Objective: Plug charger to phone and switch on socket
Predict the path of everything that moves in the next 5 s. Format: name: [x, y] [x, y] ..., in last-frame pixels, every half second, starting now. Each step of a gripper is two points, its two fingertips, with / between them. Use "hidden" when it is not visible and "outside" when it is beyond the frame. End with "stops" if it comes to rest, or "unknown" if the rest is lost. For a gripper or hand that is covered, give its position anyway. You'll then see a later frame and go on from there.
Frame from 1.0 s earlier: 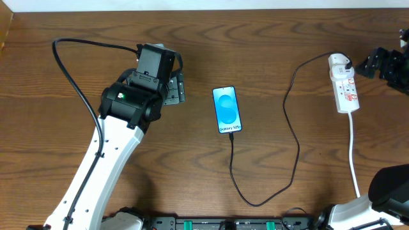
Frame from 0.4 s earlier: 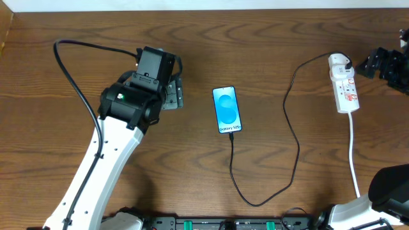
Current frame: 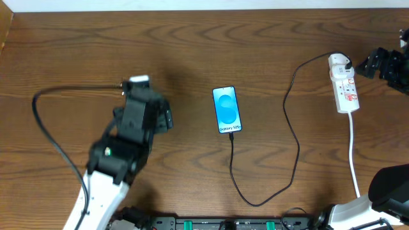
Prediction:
robot's left gripper: [132, 109]/[161, 105] [127, 109]/[154, 104] [110, 123]/[136, 116] [110, 132]/[136, 126] stops
robot's right gripper: [357, 69]/[388, 82] [357, 69]/[388, 83] [357, 69]/[388, 83] [357, 69]/[388, 83] [357, 69]/[388, 83] [357, 69]/[388, 83] [357, 69]/[388, 83] [358, 68]/[388, 81] [352, 53]/[385, 60] [321, 71]/[356, 68] [305, 114]/[339, 109]

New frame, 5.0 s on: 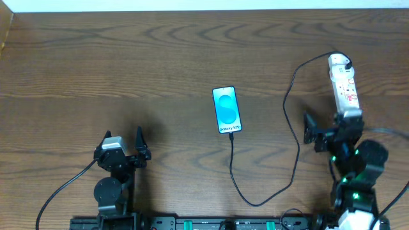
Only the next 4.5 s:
robot's right gripper: [305, 114]/[339, 109] [302, 129]/[335, 125] [306, 130]/[341, 126] stops

